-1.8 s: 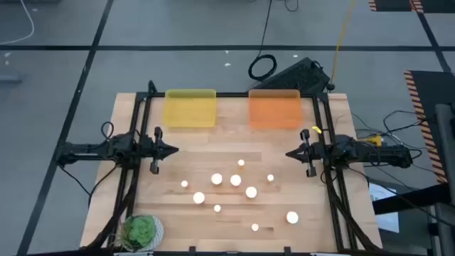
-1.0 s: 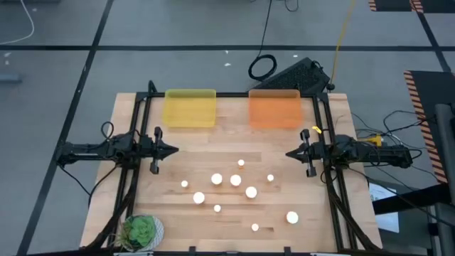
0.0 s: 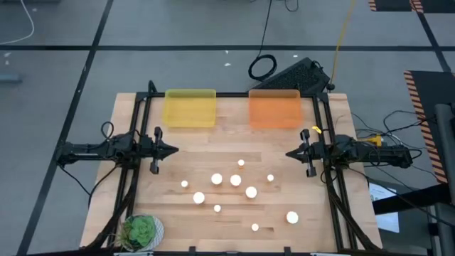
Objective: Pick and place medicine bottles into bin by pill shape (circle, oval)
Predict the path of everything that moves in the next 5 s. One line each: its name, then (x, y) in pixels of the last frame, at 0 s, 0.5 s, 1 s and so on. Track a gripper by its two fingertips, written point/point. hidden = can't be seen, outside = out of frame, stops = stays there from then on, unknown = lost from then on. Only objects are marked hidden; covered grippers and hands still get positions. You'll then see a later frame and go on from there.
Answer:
robot's left gripper: (179, 151)/(179, 151) (179, 151)/(179, 151) (179, 151)/(179, 151) (179, 151)/(179, 151) (179, 150)/(179, 151) (179, 150)/(179, 150) (179, 150)/(179, 151) (179, 150)/(179, 151) (172, 142)/(172, 143) (190, 148)/(190, 149) (202, 152)/(202, 153)
robot's right gripper: (285, 156)/(285, 156) (285, 156)/(285, 156) (285, 156)/(285, 156) (285, 156)/(285, 156) (285, 156)/(285, 156) (295, 142)/(295, 142) (287, 136)/(287, 136) (272, 138)/(272, 138) (267, 141)/(267, 141) (264, 156)/(264, 156) (267, 166)/(267, 165)

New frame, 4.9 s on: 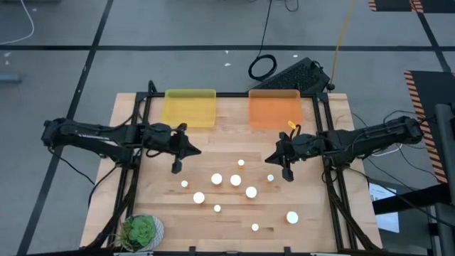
robot's right gripper: (265, 162)/(265, 162) (277, 187)/(277, 179) (286, 216)/(287, 206) (293, 228)/(295, 217) (288, 227)/(290, 210) (290, 224)/(292, 209) (291, 223)/(293, 209) (291, 218)/(293, 207) (287, 200)/(289, 192) (285, 200)/(287, 195) (287, 213)/(290, 200)

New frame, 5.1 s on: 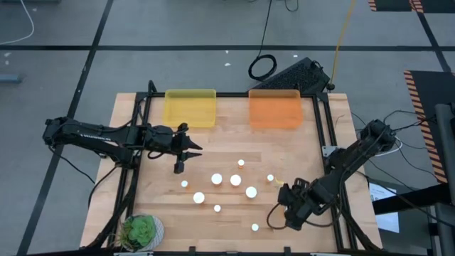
large white-capped amber medicine bottle: hidden hidden (288, 210) (286, 207) hidden (279, 169) (279, 136) (279, 108) hidden hidden hidden
robot's right gripper: (287, 214)/(291, 200) (288, 215)/(292, 199) (289, 211)/(291, 201) (288, 210)/(291, 200) (283, 201)/(285, 192) (280, 172)/(282, 165) (277, 137)/(280, 129) (277, 107)/(282, 100) (284, 99)/(288, 93) stops

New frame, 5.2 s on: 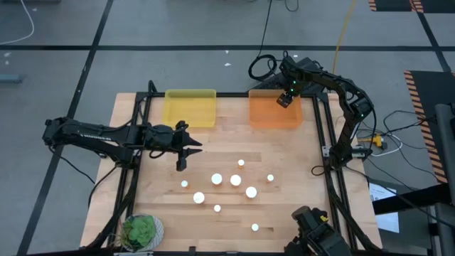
robot's left gripper: (202, 145)/(202, 150) (202, 145)/(202, 150) (202, 145)/(202, 150) (202, 146)/(202, 150) (195, 168)/(195, 173) (196, 185)/(196, 192) (194, 192)/(195, 205) (192, 200)/(193, 211) (195, 196)/(197, 207) (201, 192)/(204, 204) (202, 192)/(205, 200)
robot's right gripper: (284, 102)/(289, 96) (283, 101)/(289, 94) (274, 100)/(281, 92) (258, 134)/(263, 122) (255, 160)/(256, 147) stops

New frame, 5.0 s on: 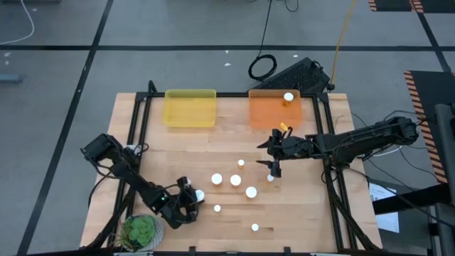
large white-capped amber medicine bottle: (199, 196) (203, 184) (205, 177) (206, 173) (206, 171) (207, 171) (210, 166) (223, 144) (245, 110) (257, 104) (269, 99)
robot's left gripper: (202, 192)/(205, 200) (208, 179)/(210, 188) (209, 173)/(210, 182) (210, 170)/(211, 179) (210, 168)/(211, 177) (210, 167)/(212, 176) (210, 163)/(212, 175) (204, 154)/(210, 169) (203, 149)/(209, 164) stops
robot's right gripper: (256, 161)/(257, 148) (236, 164)/(238, 150) (210, 180)/(210, 164) (207, 178)/(208, 162) (204, 176)/(204, 161) (204, 174)/(204, 163) (206, 171)/(206, 160) (219, 152)/(219, 141) (241, 111)/(245, 102) (261, 92)/(267, 86) (265, 96)/(271, 91)

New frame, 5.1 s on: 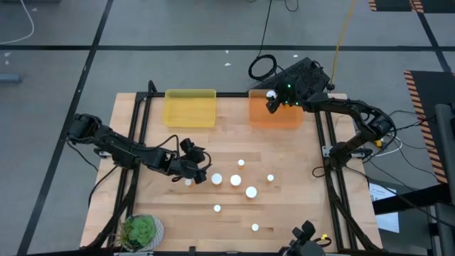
robot's left gripper: (205, 149)/(212, 164) (209, 147)/(215, 162) (210, 144)/(216, 159) (210, 144)/(216, 159) (210, 145)/(216, 160) (211, 151)/(216, 166) (209, 164)/(213, 180) stops
robot's right gripper: (266, 97)/(272, 92) (270, 96)/(276, 91) (269, 97)/(275, 93) (269, 96)/(277, 91) (269, 100)/(276, 92) (260, 137)/(263, 126) (249, 165)/(249, 152) (237, 188)/(237, 174) (232, 189)/(231, 174) (233, 187)/(233, 173) (235, 185)/(234, 174)

